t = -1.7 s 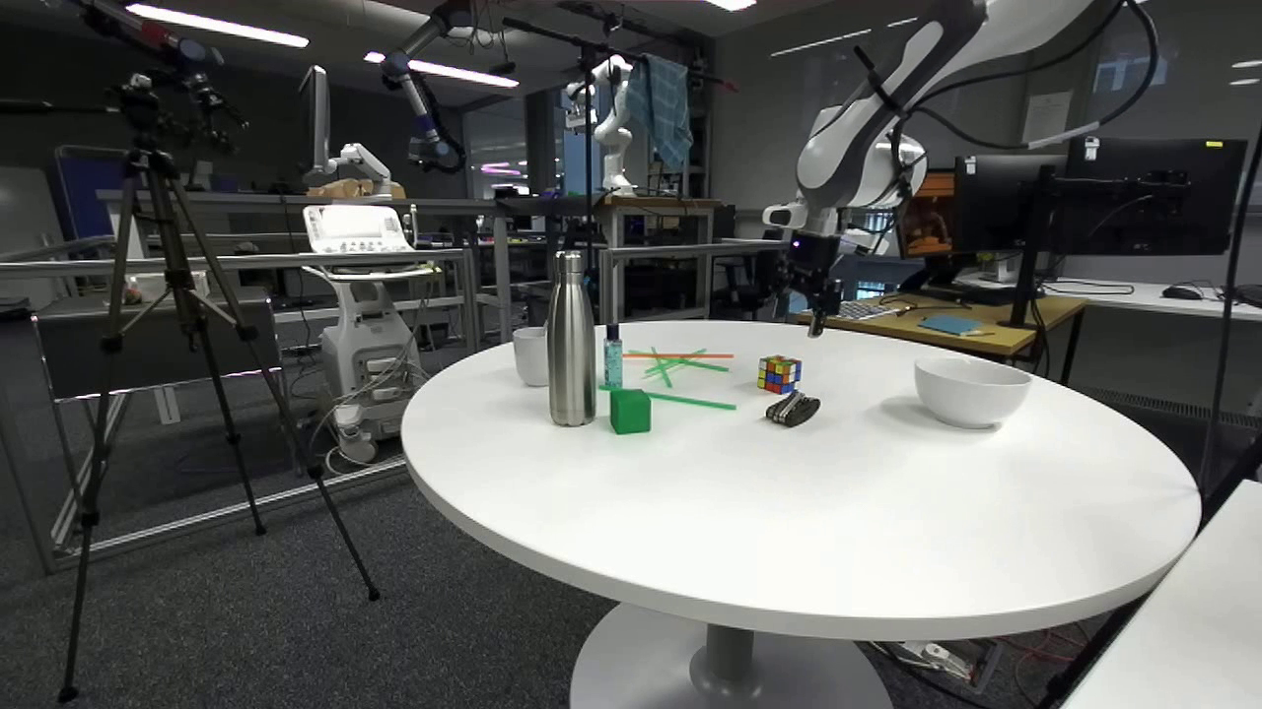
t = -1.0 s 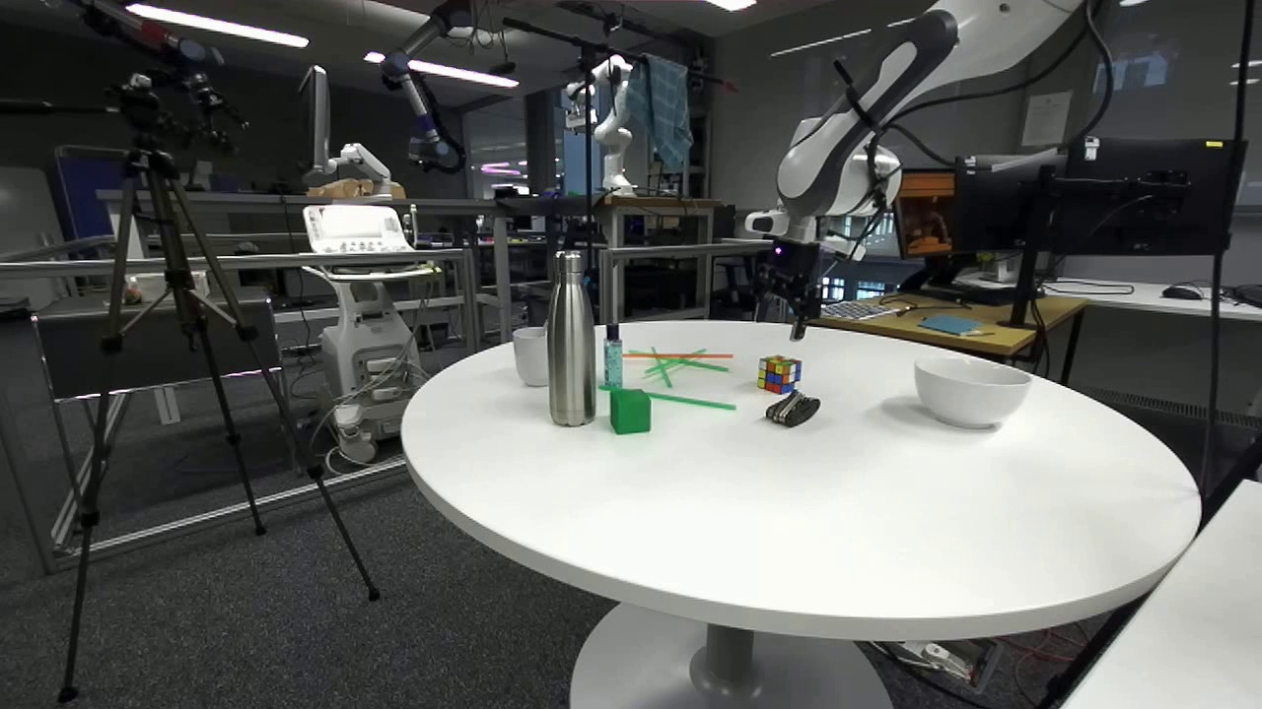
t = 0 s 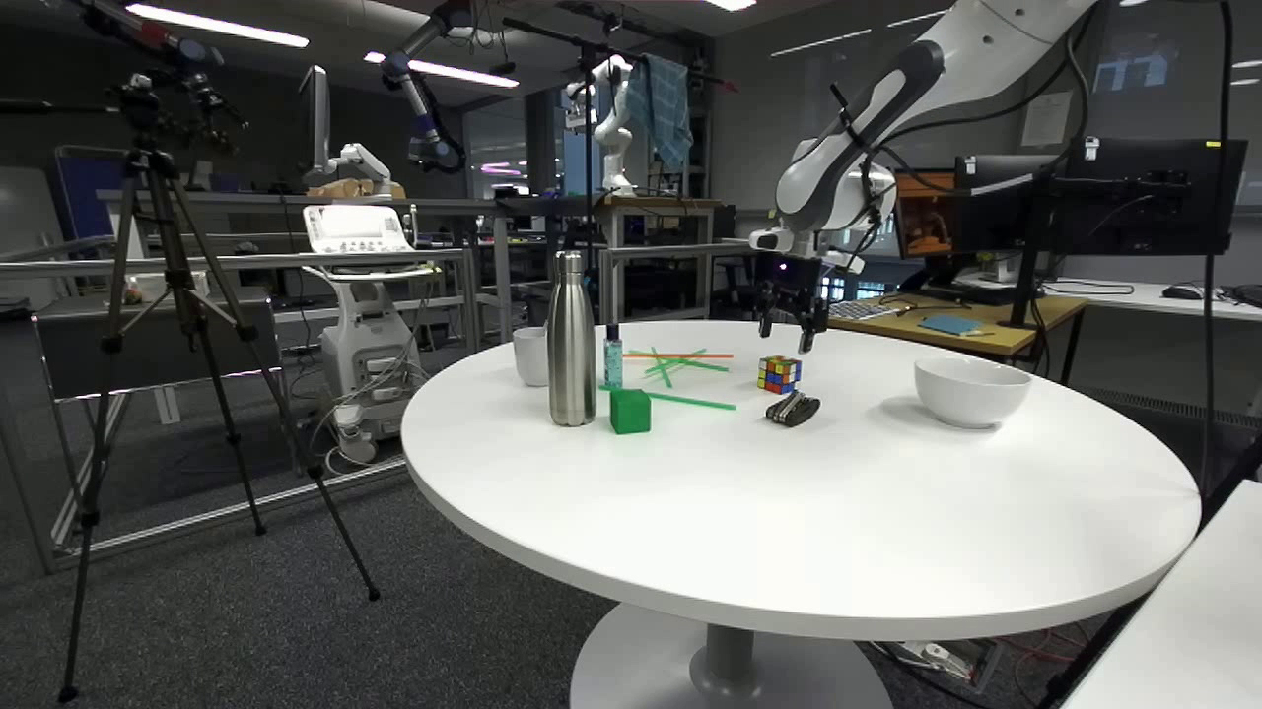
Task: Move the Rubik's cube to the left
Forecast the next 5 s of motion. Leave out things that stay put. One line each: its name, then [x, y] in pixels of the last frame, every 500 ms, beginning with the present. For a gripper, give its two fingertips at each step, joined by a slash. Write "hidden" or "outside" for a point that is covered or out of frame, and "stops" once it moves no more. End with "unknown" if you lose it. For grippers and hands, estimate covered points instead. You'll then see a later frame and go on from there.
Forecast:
Rubik's cube: [779, 374] [779, 374] [779, 374] [779, 374] [782, 376] [786, 378] [786, 376] [780, 358] [773, 337] stops
gripper: [764, 338]/[801, 354] [764, 345]/[801, 360] [766, 354]/[803, 369] [768, 360]/[807, 373] [771, 365]/[810, 377] [775, 371]/[804, 379] [777, 372]/[801, 379] [771, 354]/[794, 362] [762, 327]/[784, 336] stops

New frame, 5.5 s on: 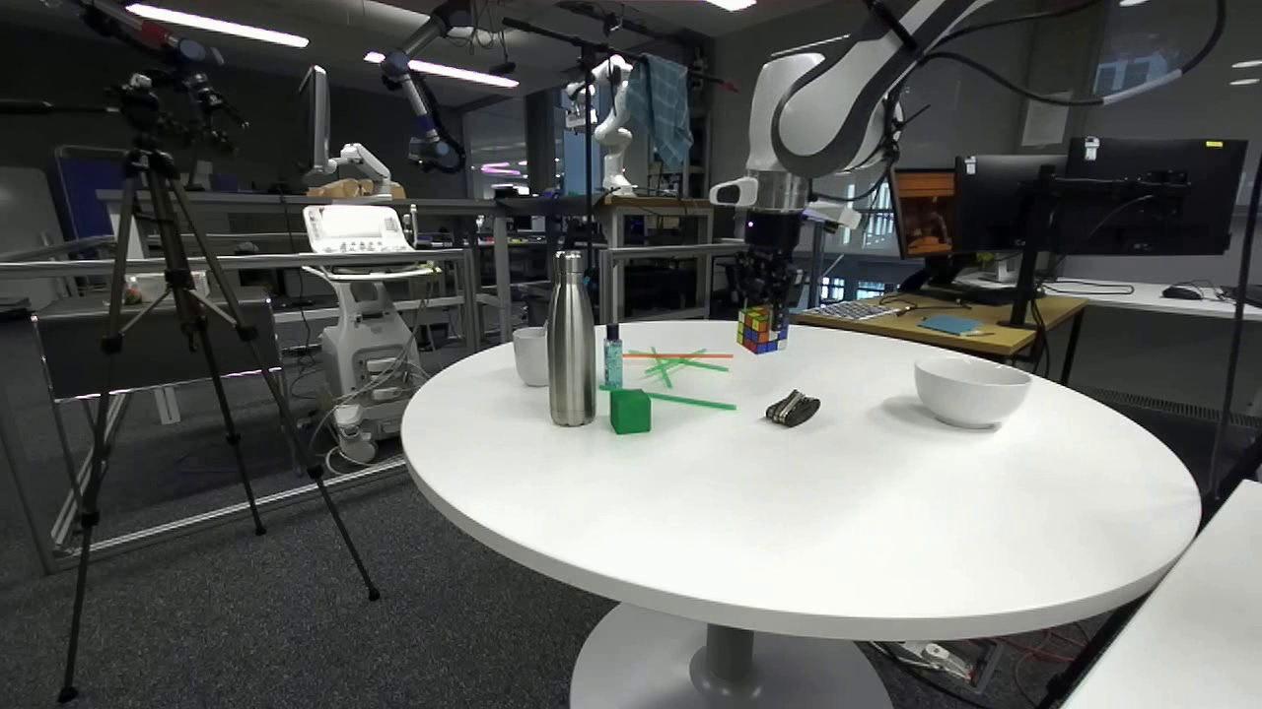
Rubik's cube: [761, 329] [758, 330] [755, 338] [748, 348] [750, 362] [750, 379] [747, 394] [745, 403] [748, 411] stops
gripper: [750, 321]/[771, 333] [743, 319]/[759, 333] [749, 329]/[765, 341] [731, 335]/[748, 346] [740, 350]/[758, 359] [738, 371]/[755, 379] [736, 387]/[753, 394] [734, 397]/[751, 403] [738, 403]/[754, 409] [733, 395]/[759, 404] [726, 375]/[751, 384]

